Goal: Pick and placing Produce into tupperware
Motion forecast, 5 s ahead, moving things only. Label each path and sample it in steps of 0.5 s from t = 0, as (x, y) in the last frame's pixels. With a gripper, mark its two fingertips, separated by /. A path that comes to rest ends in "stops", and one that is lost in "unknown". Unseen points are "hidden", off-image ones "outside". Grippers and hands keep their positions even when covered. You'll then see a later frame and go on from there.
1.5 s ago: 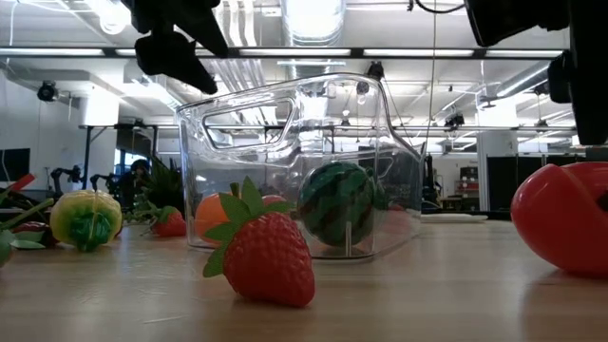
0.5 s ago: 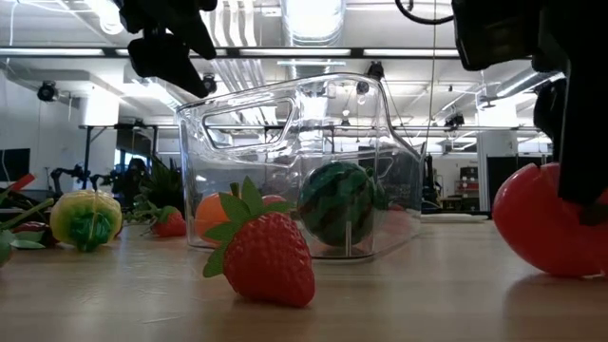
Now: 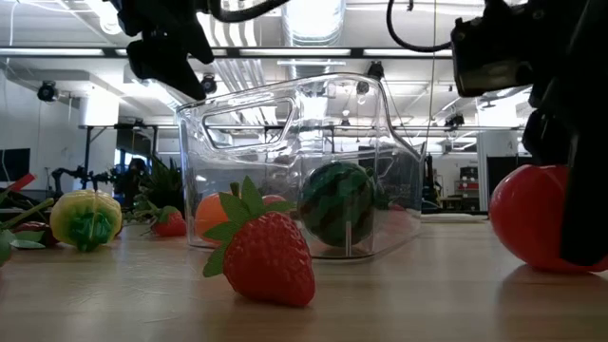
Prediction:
red toy tomato: (553, 219) (552, 218) (550, 218) (552, 200) (485, 87) (431, 74) (384, 91) (347, 105) hidden hidden hidden
robot's left gripper: (203, 95)/(210, 62) (203, 96)/(209, 64) (202, 96)/(209, 64) (202, 96)/(209, 64) (203, 96)/(209, 64) (194, 101)/(200, 72) (184, 84)/(190, 57) (159, 82)/(164, 56) (132, 103)/(137, 78) (129, 103)/(132, 81) (137, 114)/(147, 97)
robot's right gripper: (566, 261)/(547, 250) (545, 259)/(531, 245) (542, 258)/(528, 244) (539, 248)/(528, 240) (468, 98)/(477, 119) (348, 67)/(369, 95) (338, 85)/(360, 110) (321, 123)/(345, 143) (313, 131)/(342, 151) (305, 118)/(345, 141) (339, 169)/(376, 177)

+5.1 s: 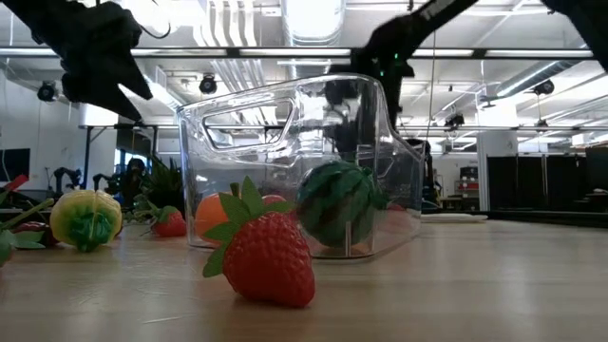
small reddish-brown toy fruit: (108, 225) (108, 225) (108, 225) (108, 225) (108, 225) (108, 225) (108, 225) (108, 225) (109, 225) (123, 211) (183, 147)
robot's left gripper: (140, 115)/(151, 96) (145, 125)/(159, 111) (146, 126)/(159, 111) (145, 128)/(156, 114) (142, 145)/(151, 136) (123, 203)/(128, 198) (118, 212)/(125, 207) (103, 227)/(104, 229) (113, 228)/(114, 230) (120, 227)/(121, 228) (158, 176)/(158, 175)
robot's right gripper: (350, 184)/(387, 190) (362, 211)/(398, 212) (363, 211)/(400, 211) (363, 211)/(400, 211) (360, 206)/(398, 208) (353, 149)/(386, 158) (368, 145)/(400, 152) (366, 144)/(399, 151) (365, 144)/(398, 150) (366, 145)/(399, 151) (367, 127)/(400, 134)

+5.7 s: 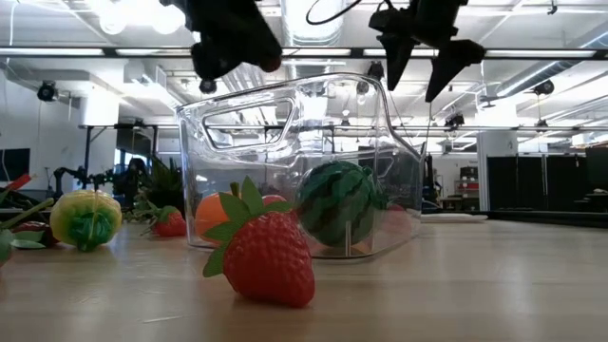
robot's left gripper: (277, 63)/(279, 56) (284, 112)/(304, 73) (188, 56)/(199, 31) (178, 69)/(188, 55) (189, 77)/(200, 68) (195, 85)/(206, 77) (193, 81)/(203, 72) stops
robot's right gripper: (392, 91)/(427, 102) (414, 77)/(448, 89) (375, 147)/(411, 154) (364, 199)/(402, 203) (363, 214)/(401, 215) (367, 215)/(397, 215) (368, 223)/(399, 222) (371, 223)/(395, 222) (372, 221)/(389, 221) (360, 190)/(376, 192) (347, 87)/(363, 101)

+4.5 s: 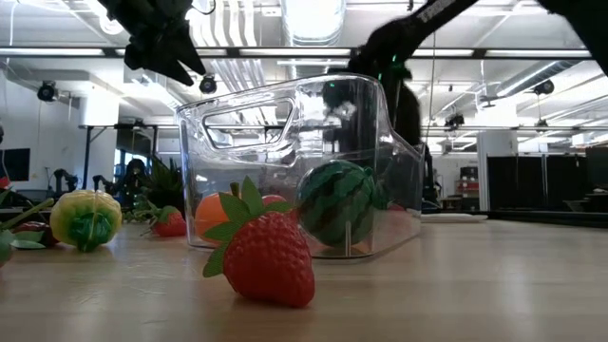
robot's left gripper: (192, 81)/(203, 71) (193, 78)/(202, 69) (185, 81)/(193, 65) (176, 122)/(173, 112) (202, 181)/(193, 186) (204, 205)/(196, 213) (210, 205)/(202, 213) (196, 211)/(191, 215) (189, 213)/(184, 218) (219, 156)/(217, 158) outside
robot's right gripper: (360, 190)/(376, 192) (347, 87)/(363, 101) (340, 91)/(355, 107) (362, 58)/(388, 72) (381, 63)/(411, 75) (379, 72)/(411, 82) (379, 73)/(411, 84) (379, 74)/(411, 84) (380, 75)/(411, 84) (387, 74)/(418, 83) (423, 37)/(451, 53)

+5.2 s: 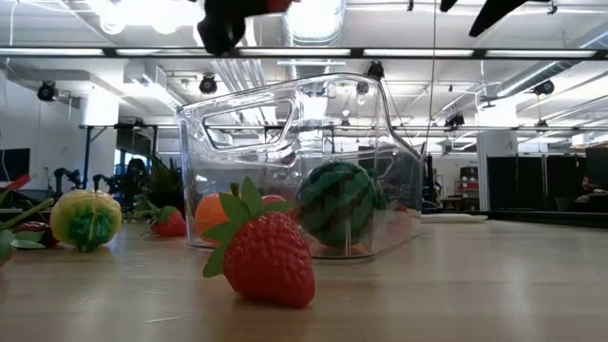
robot's left gripper: (286, 4)/outside (277, 133)/(289, 113) (225, 60)/(235, 25) (185, 13)/outside (169, 10)/outside (164, 13)/(167, 1) (159, 10)/outside (156, 12)/outside (153, 15)/(157, 2) (153, 15)/(156, 2) (159, 12)/outside
robot's right gripper: (443, 15)/(471, 37) (450, 4)/(477, 30) (421, 49)/(458, 65) (332, 123)/(365, 140) (299, 166)/(335, 180) (301, 192)/(340, 201) (306, 200)/(345, 207) (305, 216)/(345, 223) (306, 213)/(344, 220) (306, 206)/(335, 212) (291, 110)/(316, 123)

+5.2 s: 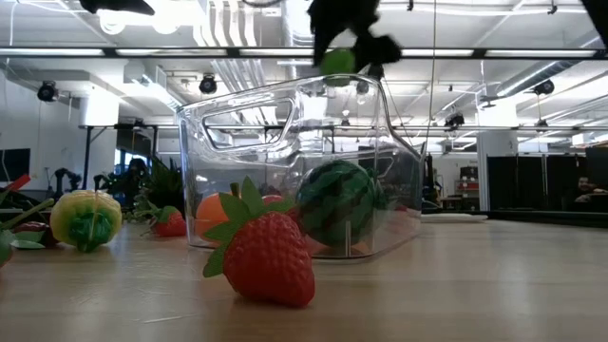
green toy pear: (338, 66) (347, 143) (374, 210) stops
robot's left gripper: (164, 15)/(168, 3) (174, 66)/(180, 51) (129, 115)/(124, 103) (55, 149)/(23, 145) (33, 180)/(52, 188) (20, 180)/outside (14, 215)/outside (2, 237)/outside outside outside (139, 105)/(139, 105)
robot's right gripper: (316, 68)/(340, 86) (331, 90)/(356, 107) (335, 57)/(362, 71) outside/(391, 21) (385, 14)/(404, 38) (389, 23)/(407, 44) (389, 24)/(407, 45) (388, 24)/(407, 45) (389, 28)/(408, 49) (390, 28)/(407, 48) (389, 17)/(407, 41)

